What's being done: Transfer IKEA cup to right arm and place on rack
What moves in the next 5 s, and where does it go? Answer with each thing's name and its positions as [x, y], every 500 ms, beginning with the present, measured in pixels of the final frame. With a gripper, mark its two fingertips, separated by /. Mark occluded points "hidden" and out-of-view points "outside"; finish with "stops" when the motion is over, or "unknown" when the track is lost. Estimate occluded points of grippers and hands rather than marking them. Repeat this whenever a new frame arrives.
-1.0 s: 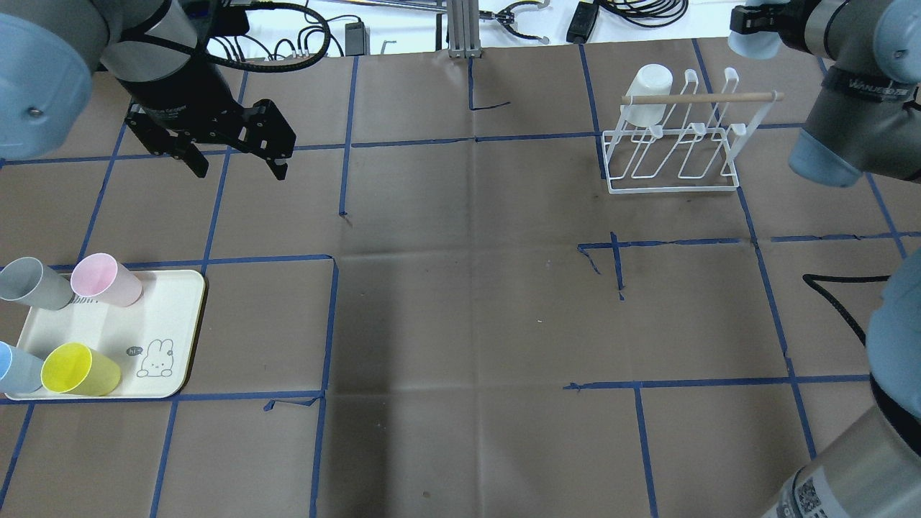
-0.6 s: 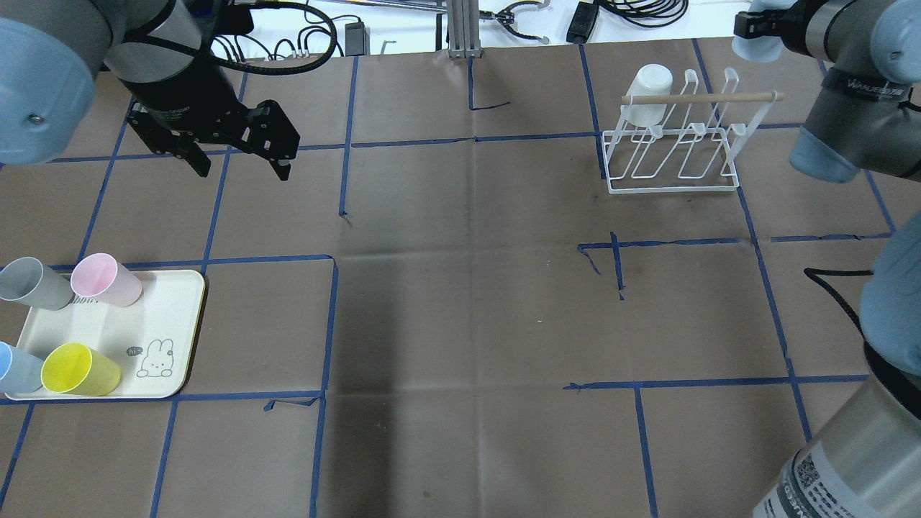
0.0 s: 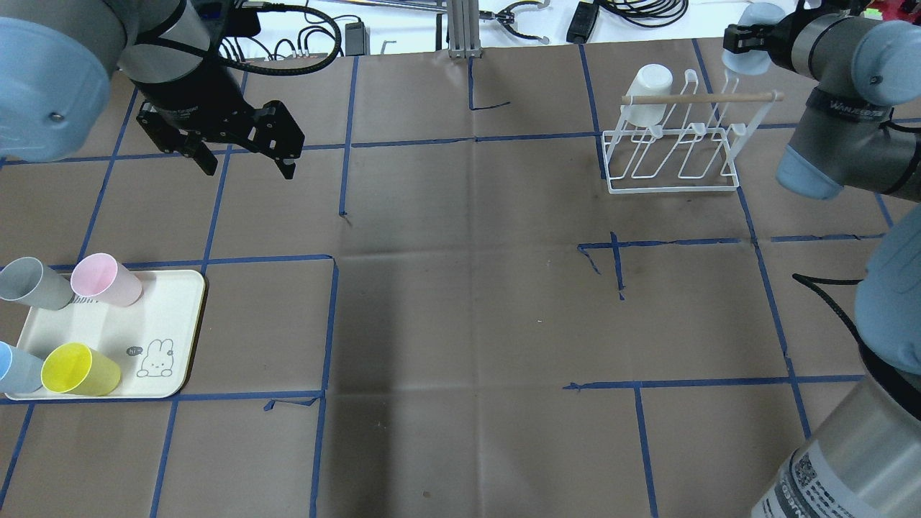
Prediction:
light blue cup: [753, 40] [741, 60] [732, 77] [722, 93] [719, 94] [717, 94] [717, 94] hidden hidden hidden hidden
robot's right gripper: [733, 29]/[774, 24] [722, 50]/[761, 46] [716, 57]/[762, 54] [715, 51]/[768, 49] [712, 32]/[768, 28] [729, 56]/[791, 57] [708, 124]/[774, 127] [648, 189]/[723, 188] [615, 204]/[691, 200] stops

